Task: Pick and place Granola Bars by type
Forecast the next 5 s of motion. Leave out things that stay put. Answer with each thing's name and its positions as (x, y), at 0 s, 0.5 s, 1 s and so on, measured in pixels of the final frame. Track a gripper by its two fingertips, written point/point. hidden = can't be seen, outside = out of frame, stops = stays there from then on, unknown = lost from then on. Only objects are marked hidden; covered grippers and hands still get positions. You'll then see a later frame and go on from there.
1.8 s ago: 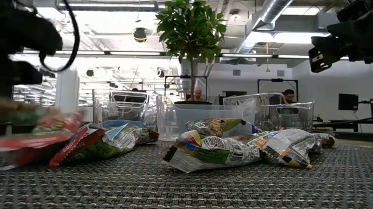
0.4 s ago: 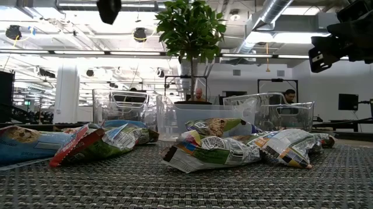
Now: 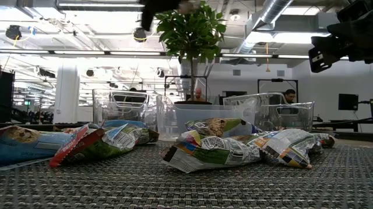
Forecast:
orange granola bar with red ends: (188, 3) (240, 16) (251, 33) (249, 46) (246, 59) (249, 73) (252, 74) (252, 75) (252, 78) (252, 78) (252, 88)
robot's left gripper: (196, 4)/(197, 0) (243, 26)/(245, 24) (249, 40)/(251, 39) (242, 51)/(242, 52) (242, 57)/(241, 59) (244, 71)/(244, 73) (246, 72)/(246, 74) (249, 71)/(249, 73) (246, 66)/(248, 75) (240, 68)/(246, 73) (243, 69)/(247, 74)

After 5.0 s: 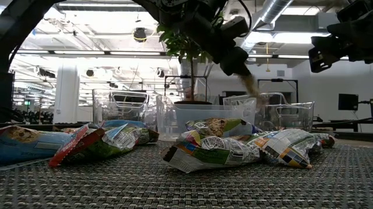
robot's left gripper: (243, 69)/(247, 74) (243, 70)/(247, 76) (247, 61)/(252, 67) (235, 47)/(240, 47) (213, 24)/(217, 18) (177, 1)/outside outside outside outside outside outside

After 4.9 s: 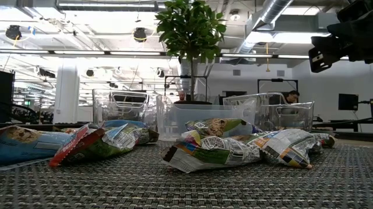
blue granola bar: hidden hidden hidden hidden hidden (1, 131) (26, 78) (97, 42) (151, 28) (169, 50) (170, 74)
robot's left gripper: outside outside outside outside outside outside (26, 80)/(29, 78) (134, 18)/(135, 16) (160, 29)/(162, 28) (177, 55)/(179, 54) (172, 76)/(174, 75)

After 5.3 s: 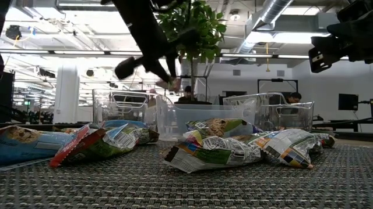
blue granola bar: (169, 85) (172, 94) (176, 108) (174, 128) stops
robot's left gripper: (174, 87)/(175, 86) (176, 96)/(177, 96) (174, 99)/(180, 96) (172, 99)/(182, 95) (190, 84)/(200, 78) (200, 56)/(211, 45) (137, 43)/(149, 35) (30, 57)/(40, 53) (47, 93)/(65, 90) (37, 136)/(62, 144) (44, 140)/(62, 147)

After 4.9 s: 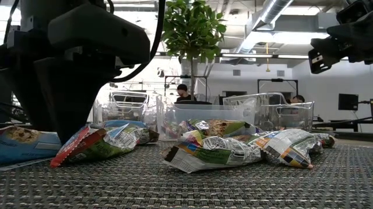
blue granola bar: (35, 144) (36, 139) (40, 132) (88, 82) (137, 32) (166, 2) hidden (191, 28) (191, 55) (190, 98) (189, 119)
robot's left gripper: (42, 140)/(62, 148) (49, 142)/(58, 145) (54, 143)/(54, 143) (60, 138)/(60, 138) (125, 54)/(125, 54) outside outside (190, 39)/(190, 39) (189, 60)/(189, 60) (190, 99)/(190, 99) (193, 105)/(196, 104)

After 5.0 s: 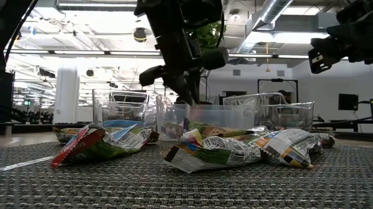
blue granola bar: (189, 120) (191, 130) stops
robot's left gripper: (192, 105)/(197, 104) (192, 103)/(201, 102) (217, 79)/(226, 75) (219, 49)/(225, 42) (172, 52)/(180, 37) (109, 57)/(123, 46) (107, 93)/(124, 88) (101, 121)/(133, 116) (103, 153)/(136, 154) (103, 152)/(131, 154) (111, 154)/(120, 155)

